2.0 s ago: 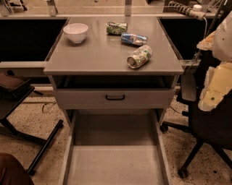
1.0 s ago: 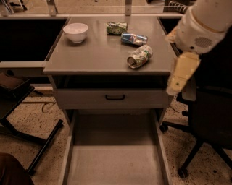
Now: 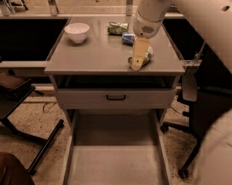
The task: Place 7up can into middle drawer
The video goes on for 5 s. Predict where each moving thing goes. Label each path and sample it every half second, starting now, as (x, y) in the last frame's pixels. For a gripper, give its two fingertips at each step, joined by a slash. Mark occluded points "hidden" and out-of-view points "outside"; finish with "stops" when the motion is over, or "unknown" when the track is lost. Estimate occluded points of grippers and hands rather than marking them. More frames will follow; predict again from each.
robot gripper with yellow fingers: (136, 68)/(137, 29) (133, 67)/(135, 29) (137, 65)/(138, 28) (143, 62)/(144, 27) (148, 61)/(148, 27) (152, 62)/(152, 29) (157, 64)/(155, 31) (158, 65)/(155, 32) (157, 67)/(151, 33) (156, 67)/(147, 35) (152, 66)/(141, 32)

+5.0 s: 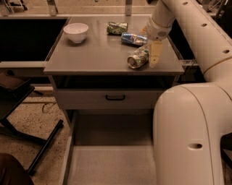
white and green 7up can: (140, 57) (140, 57) (140, 57) (139, 56) (139, 56) (136, 53) (135, 50) (134, 41) (134, 38) (134, 61) (128, 88)
robot gripper with yellow fingers: (152, 66)/(141, 32) (148, 63)/(134, 30) (146, 63)/(129, 31) (146, 65)/(132, 36) (144, 65)/(132, 39) (140, 60)/(134, 46) (138, 57)/(133, 43) (138, 50)/(134, 35) (139, 48)/(134, 30) (140, 73)/(135, 52) (134, 99)/(128, 79)

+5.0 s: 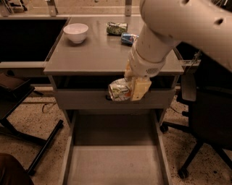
white and green 7up can: (128, 88) (125, 87) (128, 95) (131, 106) (133, 117) (134, 127) (127, 139) (117, 142) (113, 141) (110, 142) (110, 145)
robot gripper with yellow fingers: (134, 99)/(128, 79) (130, 98)/(124, 78) (133, 106)/(128, 87) (136, 118)/(132, 99) (137, 128)/(134, 109) (138, 138)/(135, 119) (131, 149)/(129, 132) (121, 151)/(120, 134) (116, 151)/(116, 135) (113, 151)/(113, 136) (112, 154)/(113, 139)

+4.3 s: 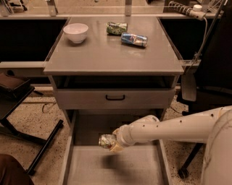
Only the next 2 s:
white and green 7up can: (110, 141) (110, 144) (110, 147) (109, 149) (109, 149)
robot gripper with yellow fingers: (113, 150)/(113, 135) (112, 153)/(113, 138) (112, 155)/(113, 141) (111, 157)/(113, 143) (111, 157)/(112, 142)

